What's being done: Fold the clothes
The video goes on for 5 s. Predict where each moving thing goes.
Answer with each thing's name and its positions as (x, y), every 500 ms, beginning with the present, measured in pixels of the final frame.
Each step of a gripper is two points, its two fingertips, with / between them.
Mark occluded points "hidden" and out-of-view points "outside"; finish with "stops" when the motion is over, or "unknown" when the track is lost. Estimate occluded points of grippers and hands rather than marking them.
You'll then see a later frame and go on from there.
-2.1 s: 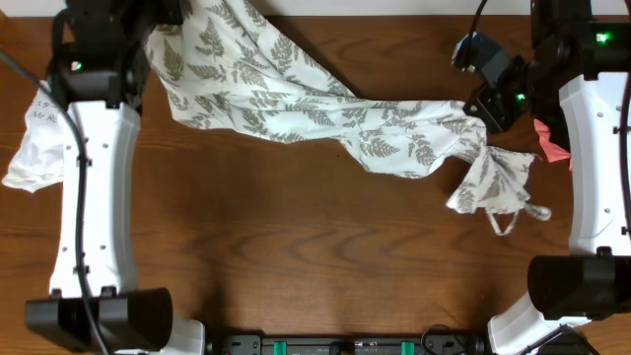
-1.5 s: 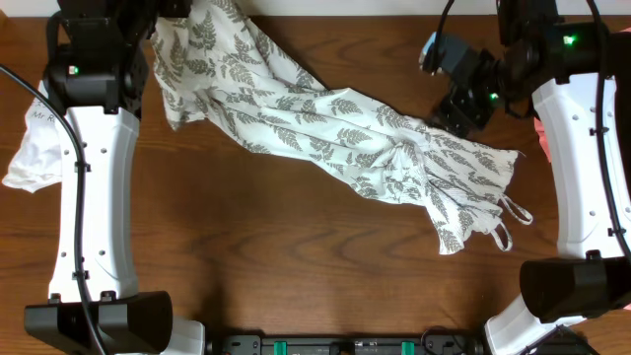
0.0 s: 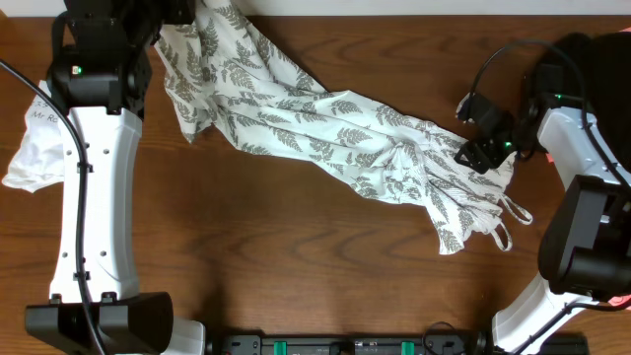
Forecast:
white fern-print dress: (330, 129) (333, 124) (338, 117) (336, 109) (332, 107) (335, 114) stops
robot's left gripper: outside outside outside outside outside (200, 79)/(237, 83) (226, 127)/(254, 150) (228, 120)/(253, 143) (233, 123)/(252, 142) (230, 128)/(249, 147) (228, 137)/(246, 156)
robot's right gripper: (457, 159)/(478, 137) (455, 157)/(475, 134) (465, 142)/(465, 142) (493, 83)/(493, 83) (512, 57)/(512, 57) (495, 54)/(495, 54) (496, 52)/(496, 52) (490, 58)/(490, 58) stops

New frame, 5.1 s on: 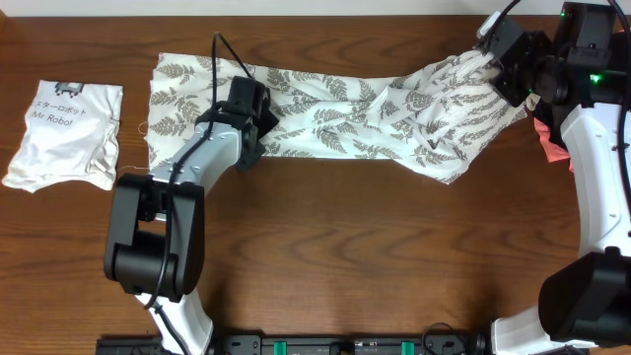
robot's left gripper: (225, 137)/(243, 156) (222, 137)/(237, 151) (222, 138)/(242, 156) (229, 136)/(229, 136) (223, 126)/(230, 132) (221, 124)/(232, 134) (221, 118)/(233, 128) (221, 120)/(232, 130) (221, 124)/(232, 133) (227, 128)/(227, 129) (220, 109)/(221, 110)

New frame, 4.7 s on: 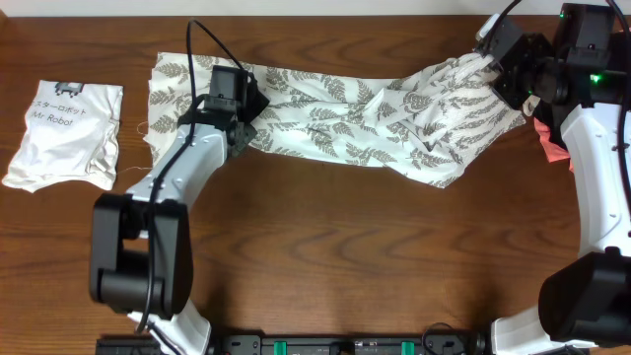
robot's left gripper: (226, 124)/(227, 125) (218, 109)/(218, 110) (186, 69)/(187, 69) (215, 105)/(225, 112) (285, 112)/(313, 140) (323, 112)/(355, 136) (310, 106)/(343, 126) (269, 94)/(303, 111) (234, 99)/(269, 114) (212, 96)/(247, 112) (201, 92)/(238, 107)
robot's right gripper: (489, 61)/(489, 61) (489, 61)/(489, 61) (501, 51)/(501, 51) (512, 39)/(512, 39) (512, 37)/(512, 37) (512, 37)/(512, 37) (512, 37)/(512, 37) (512, 37)/(512, 37) (511, 38)/(511, 38) (511, 37)/(511, 37) (518, 37)/(518, 37)

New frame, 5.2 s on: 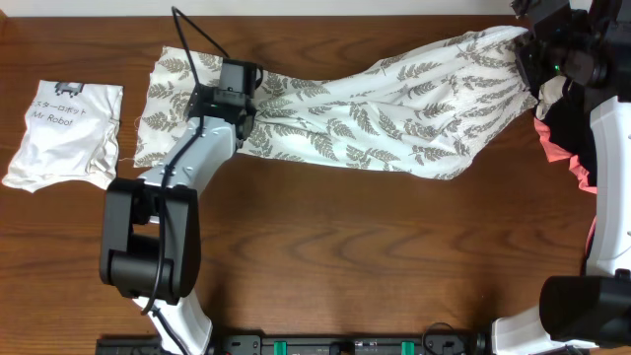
white fern-print dress: (343, 112) (343, 112) (343, 112) (348, 112) (353, 108) (348, 120) (338, 143) (320, 168) (311, 195) (315, 215) (330, 173)
robot's left gripper: (198, 101)/(232, 116) (199, 115)/(230, 126) (218, 124)/(221, 125) (195, 70)/(196, 70) (135, 42)/(137, 42) (91, 46)/(92, 46) (59, 70)/(61, 70) (6, 98)/(8, 98) outside (12, 127)/(15, 126) (105, 39)/(106, 39)
robot's right gripper: (518, 37)/(518, 37) (518, 37)/(518, 37) (518, 37)/(518, 37) (519, 38)/(519, 38) (535, 34)/(535, 34) (561, 27)/(561, 27) (600, 41)/(600, 41) (601, 75)/(601, 75) (609, 109)/(609, 109) (607, 138)/(607, 138) (569, 98)/(569, 98)

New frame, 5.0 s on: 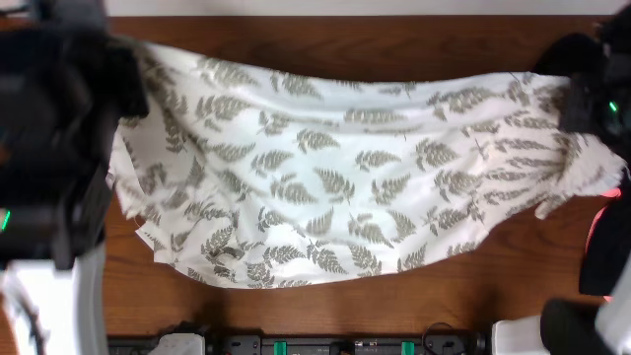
white fern-print dress: (330, 173) (320, 143) (317, 141) stops
robot's left gripper: (105, 39)/(106, 39) (154, 26)/(155, 26) (178, 32)/(179, 32) (192, 35)/(193, 35) (186, 29)/(214, 31) (180, 22)/(215, 25) (172, 78)/(209, 73) (186, 104)/(222, 97) (216, 114)/(246, 109) (248, 135)/(261, 133) (251, 168)/(263, 165)
robot's right gripper: (569, 98)/(569, 98) (520, 79)/(520, 79) (490, 74)/(490, 74) (486, 42)/(486, 42) (457, 55)/(489, 49) (453, 27)/(495, 17) (468, 41)/(516, 34) (453, 77)/(498, 77) (438, 119)/(478, 119) (436, 132)/(474, 131) (433, 138)/(471, 135)

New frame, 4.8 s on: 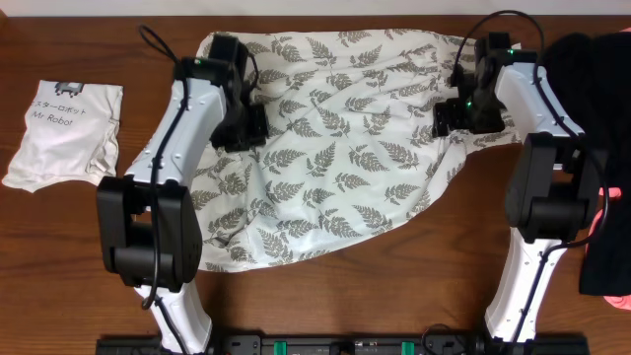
white fern-print dress: (318, 137) (318, 138) (314, 148) (310, 150) (307, 153) (304, 155) stops
robot's left gripper: (250, 148)/(263, 145) (249, 180)/(262, 177) (228, 189)/(244, 186) (213, 188)/(231, 184) (212, 188)/(231, 184) (205, 161)/(229, 154) (198, 108)/(234, 104) (204, 104)/(236, 105) (202, 107)/(234, 108) (196, 112)/(222, 112) (203, 102)/(207, 102)
robot's right gripper: (435, 134)/(473, 132) (433, 144)/(471, 142) (432, 166)/(473, 168) (415, 183)/(458, 183) (423, 164)/(467, 165) (438, 130)/(485, 132) (438, 126)/(484, 127) (437, 132)/(483, 134) stops

